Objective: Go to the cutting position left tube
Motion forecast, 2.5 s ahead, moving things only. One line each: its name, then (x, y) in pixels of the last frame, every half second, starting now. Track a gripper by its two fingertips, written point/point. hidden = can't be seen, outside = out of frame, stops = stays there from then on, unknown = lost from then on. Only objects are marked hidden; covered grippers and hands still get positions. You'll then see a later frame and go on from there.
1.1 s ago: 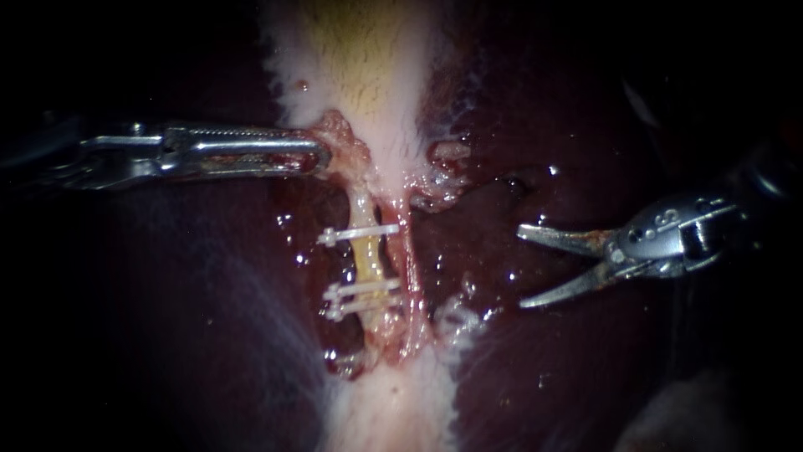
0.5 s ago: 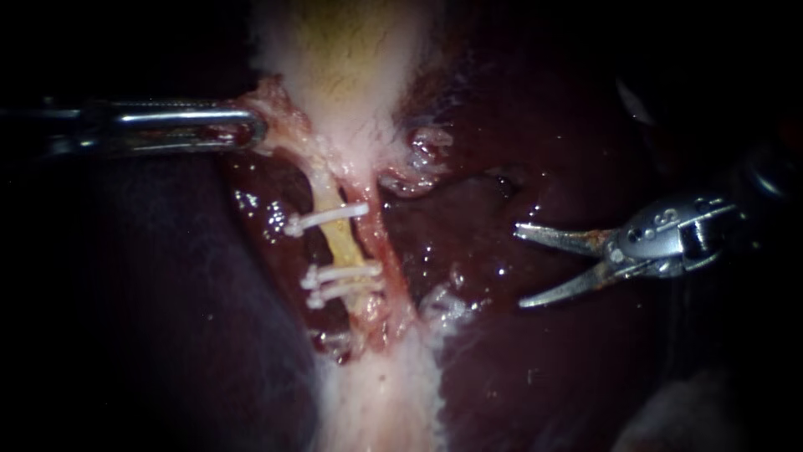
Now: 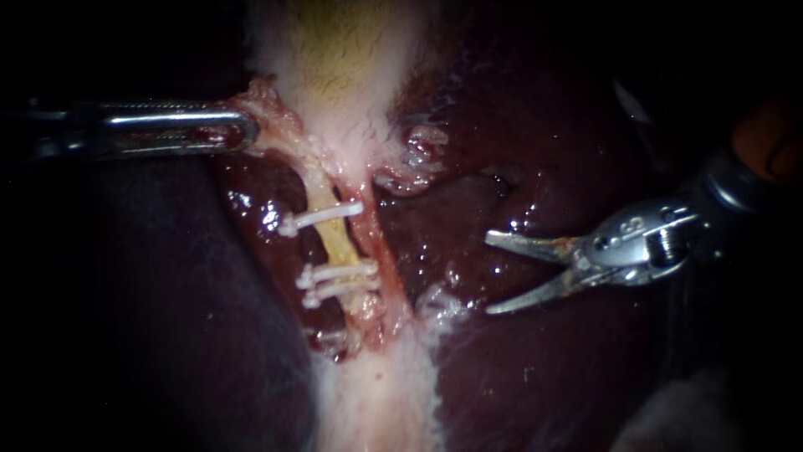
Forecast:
yellowish tube with white clips: (334, 240) (334, 241) (334, 242) (333, 244) (324, 252) (315, 261)
left gripper: (256, 124)/(253, 139) (257, 128)/(255, 144) (258, 132)/(256, 147) (260, 136)/(256, 151) stops
right gripper: (486, 236)/(487, 310) (410, 234)/(406, 308) (350, 235)/(345, 306) (340, 222)/(314, 294) (299, 242)/(290, 311) (258, 262)/(266, 328)

